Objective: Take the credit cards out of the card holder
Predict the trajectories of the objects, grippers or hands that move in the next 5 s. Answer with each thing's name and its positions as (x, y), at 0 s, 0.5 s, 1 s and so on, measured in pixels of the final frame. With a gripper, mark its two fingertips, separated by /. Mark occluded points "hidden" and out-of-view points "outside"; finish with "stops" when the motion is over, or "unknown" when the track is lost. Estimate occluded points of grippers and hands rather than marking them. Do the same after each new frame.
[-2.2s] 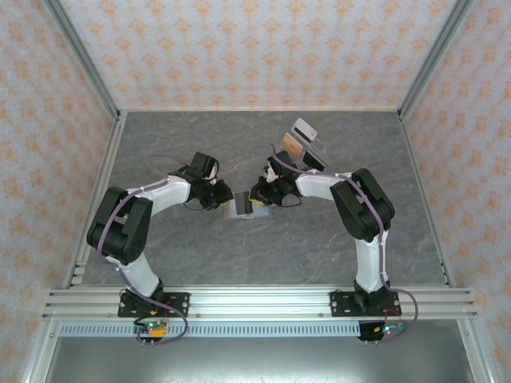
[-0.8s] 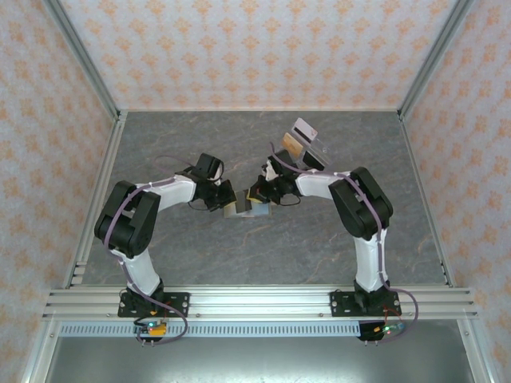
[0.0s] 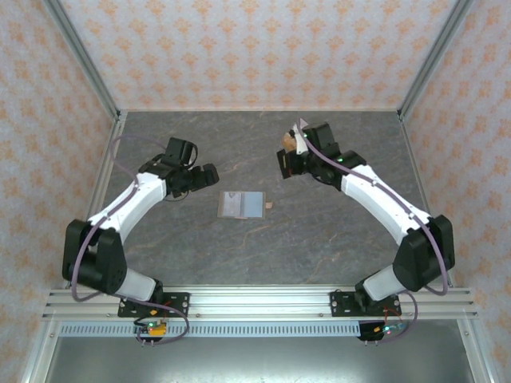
black credit card: (283, 164) (312, 163) (313, 163) (314, 162) (314, 162) hidden hidden (314, 162) stops
robot's left gripper: (189, 187)/(213, 178) (169, 189)/(199, 183) (171, 191)/(200, 185) (175, 194)/(204, 188) (176, 194)/(205, 189) (182, 196)/(209, 187) (193, 197)/(219, 187) (213, 199)/(226, 193) (224, 207)/(231, 204) stops
robot's right gripper: (288, 160)/(288, 160) (314, 146)/(314, 146) (308, 149)/(308, 149) (310, 157)/(312, 155) (310, 152)/(316, 147) (289, 162)/(305, 160) (250, 196)/(262, 199) (251, 203)/(261, 205) (250, 202)/(260, 204) (242, 198)/(247, 200) (239, 199)/(245, 201)

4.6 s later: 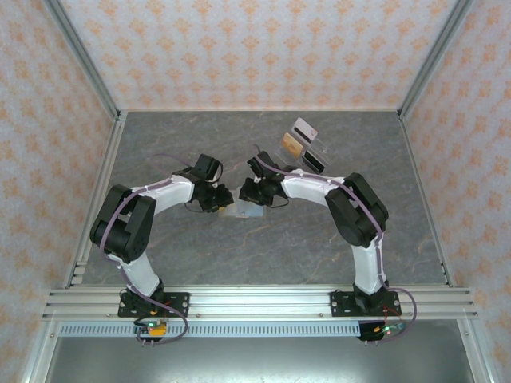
robot's left gripper: (226, 206)/(231, 204) (226, 206)/(230, 204) (226, 206)/(230, 204) (226, 206)/(230, 204) (226, 206)/(230, 204) (226, 206)/(229, 205) (230, 205)/(235, 203) (238, 201)/(243, 199) (195, 196)/(209, 189) (202, 203)/(211, 198) (214, 205)/(220, 201)
robot's right gripper: (243, 198)/(248, 200) (236, 198)/(242, 200) (250, 199)/(258, 201) (254, 200)/(265, 202) (256, 201)/(264, 203) (248, 201)/(250, 201) (250, 197)/(256, 199) (258, 189)/(266, 191) (232, 196)/(244, 196) (234, 203)/(244, 201) (236, 203)/(245, 201)

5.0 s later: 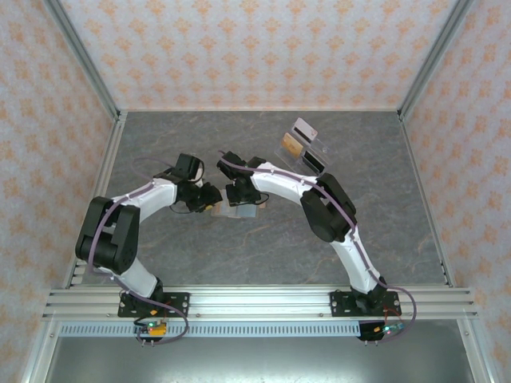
robot's left gripper: (214, 205)/(220, 201) (219, 206)/(224, 203) (226, 203)/(229, 201) (237, 207)/(245, 202) (228, 199)/(239, 193) (221, 200)/(229, 194) (227, 204)/(233, 200) (230, 206)/(235, 204) (233, 205)/(238, 202) stops
robot's right gripper: (236, 203)/(245, 201) (236, 203)/(245, 201) (240, 201)/(248, 200) (262, 184)/(272, 185) (258, 184)/(270, 186) (243, 200)/(252, 200) (244, 203)/(253, 204) stops

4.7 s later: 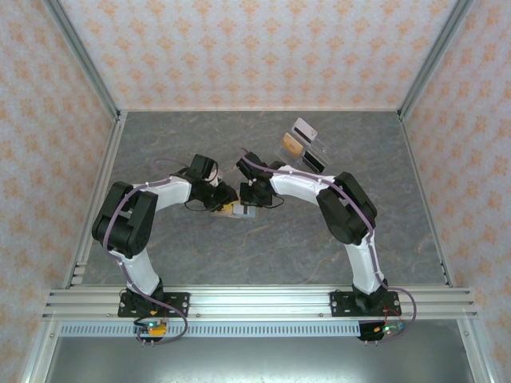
white card with black stripe: (241, 203) (238, 202) (235, 201) (232, 200) (227, 190) (234, 176) (237, 175) (238, 175) (265, 160) (290, 144) (301, 134)
robot's left gripper: (234, 204)/(237, 201) (234, 203)/(235, 203) (231, 202)/(231, 202) (225, 199)/(225, 199) (221, 188)/(221, 188) (226, 176)/(226, 176) (229, 175)/(229, 175) (229, 176)/(229, 176) (207, 193)/(222, 181) (190, 197)/(213, 185) (185, 199)/(209, 187)
robot's right gripper: (246, 203)/(251, 204) (246, 203)/(251, 203) (248, 202)/(253, 202) (243, 194)/(251, 196) (241, 183)/(254, 187) (236, 170)/(248, 181) (233, 169)/(239, 179) (234, 171)/(236, 173) (262, 166)/(262, 166) (301, 129)/(302, 129) (299, 121)/(299, 121)

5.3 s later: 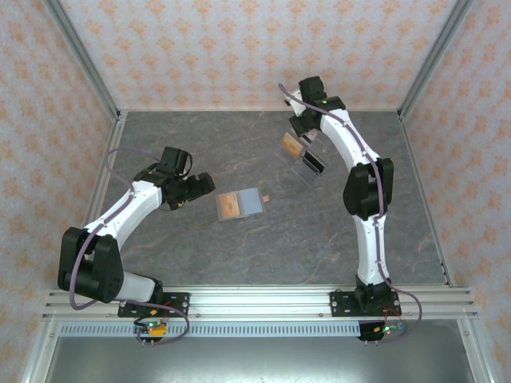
robot's left gripper: (185, 200)/(209, 188) (186, 200)/(210, 188) (189, 201)/(212, 189) (189, 202)/(212, 189) (192, 202)/(215, 188) (197, 203)/(218, 189) (209, 205)/(221, 198) (219, 205)/(223, 202) (221, 205)/(223, 203) (221, 206)/(224, 204) (225, 204)/(226, 203)
robot's right gripper: (300, 124)/(300, 124) (304, 128)/(304, 128) (301, 130)/(306, 126) (303, 128)/(317, 124) (259, 183)/(275, 182) (236, 197)/(245, 198) (234, 197)/(240, 197) (235, 198)/(239, 198) (236, 198)/(240, 199) (236, 199)/(240, 199) (240, 198)/(243, 198)

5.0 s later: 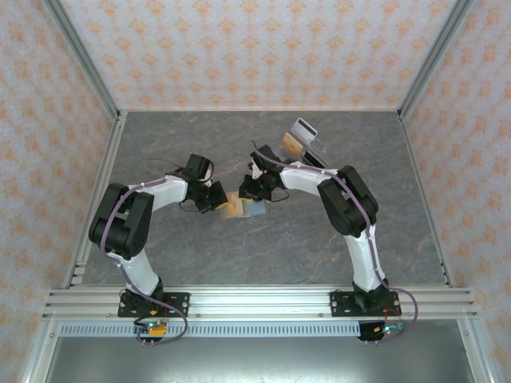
robot's left gripper: (225, 204)/(226, 203) (226, 203)/(226, 203) (227, 202)/(227, 202) (228, 203)/(228, 202) (227, 203)/(228, 202) (225, 204)/(229, 202) (227, 204)/(228, 203) (230, 204)/(230, 204) (236, 204)/(236, 204) (229, 200)/(233, 198) (229, 205)/(230, 204)
robot's right gripper: (240, 198)/(243, 198) (240, 197)/(243, 198) (240, 197)/(243, 198) (241, 197)/(244, 198) (244, 198)/(244, 198) (249, 199)/(249, 199) (244, 201)/(247, 203) (243, 203)/(246, 204) (244, 203)/(245, 204) (246, 203)/(246, 203) (250, 204)/(250, 204)

